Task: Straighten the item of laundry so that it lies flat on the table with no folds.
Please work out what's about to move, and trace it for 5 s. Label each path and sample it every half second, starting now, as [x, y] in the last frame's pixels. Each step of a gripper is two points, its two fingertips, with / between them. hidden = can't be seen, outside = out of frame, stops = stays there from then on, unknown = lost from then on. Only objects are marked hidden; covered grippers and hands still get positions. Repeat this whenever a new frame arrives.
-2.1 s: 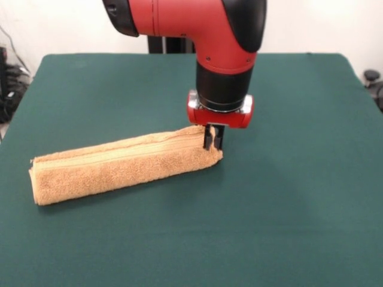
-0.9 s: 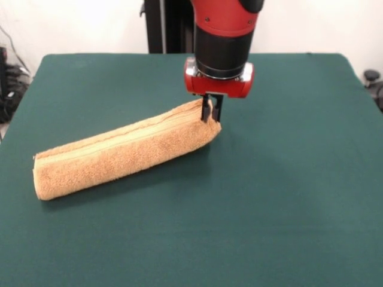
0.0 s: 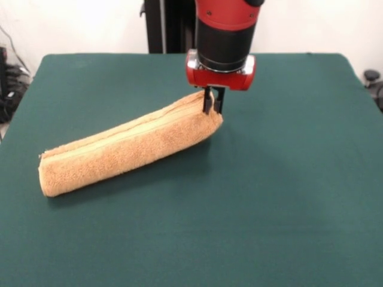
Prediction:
orange towel: [129, 146] [136, 137] [138, 132] [140, 130] [143, 125] [149, 116] [152, 111] [154, 106] [157, 99] [158, 98] [159, 96]
gripper: [212, 114]/[212, 114] [215, 99]/[215, 99] [215, 90]/[215, 90] [215, 90]/[215, 90] [216, 86]/[216, 86] [219, 68]/[219, 68] [218, 62]/[218, 62] [217, 57]/[217, 57] [217, 45]/[217, 45] [215, 43]/[215, 43] [214, 41]/[214, 41]

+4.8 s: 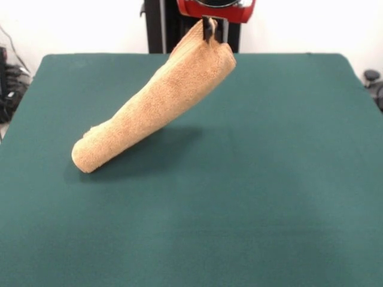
orange towel: [158, 97] [162, 93] [167, 84] [171, 73] [170, 68] [181, 71] [188, 73] [189, 70] [186, 65] [187, 59] [190, 53]
gripper: [214, 41]/[214, 41] [216, 37]/[216, 37] [215, 24]/[215, 24] [212, 5]/[212, 5] outside outside outside outside outside outside outside

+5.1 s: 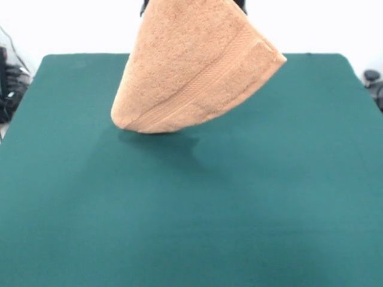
orange towel: [191, 51] [192, 44] [192, 46] [202, 63] [213, 89] [222, 107] [219, 112] [215, 109] [215, 125] [215, 143] [212, 153]
gripper: outside outside outside outside outside outside [241, 3]/[241, 3] [243, 1]/[243, 1] [241, 5]/[241, 5] [223, 56]/[223, 56] [197, 85]/[197, 85]

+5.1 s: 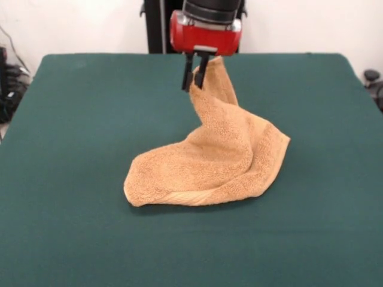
orange towel: [211, 153] [211, 156] [213, 159] [233, 147] [269, 135] [267, 135] [262, 132] [259, 130] [260, 130] [264, 130] [267, 130]
gripper: [194, 88]/[194, 88] [191, 101]/[191, 101] [218, 93]/[218, 93] [294, 80]/[294, 80] [336, 80]/[336, 80] [318, 81]/[318, 81] [266, 83]/[266, 83] [262, 77]/[262, 77] [266, 75]/[266, 75] [287, 73]/[287, 73] [310, 70]/[310, 70]

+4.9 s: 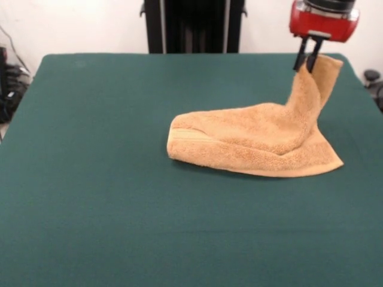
orange towel: [266, 130] [269, 129] [275, 129] [273, 131] [271, 133] [271, 133] [273, 131] [279, 128] [282, 132] stops
gripper: [303, 71]/[303, 71] [327, 67]/[327, 67] [346, 72]/[346, 72] [331, 88]/[331, 88] [316, 93]/[316, 93] [314, 94]/[314, 94] [316, 84]/[316, 84] [348, 74]/[348, 74] [358, 85]/[358, 85] [340, 89]/[340, 89] [335, 89]/[335, 89]

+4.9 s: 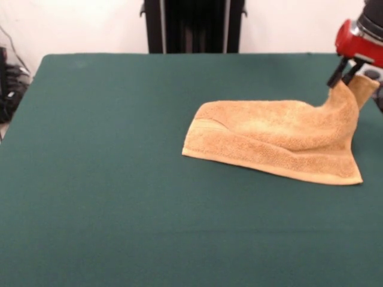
gripper: [335, 89]/[335, 89] [344, 92]/[324, 84] [339, 91]/[318, 83] [339, 91]/[319, 83] [345, 81]/[322, 72] [381, 35]/[348, 25] outside outside [265, 3]/outside [220, 29]/[190, 17] [192, 61]/[165, 49]

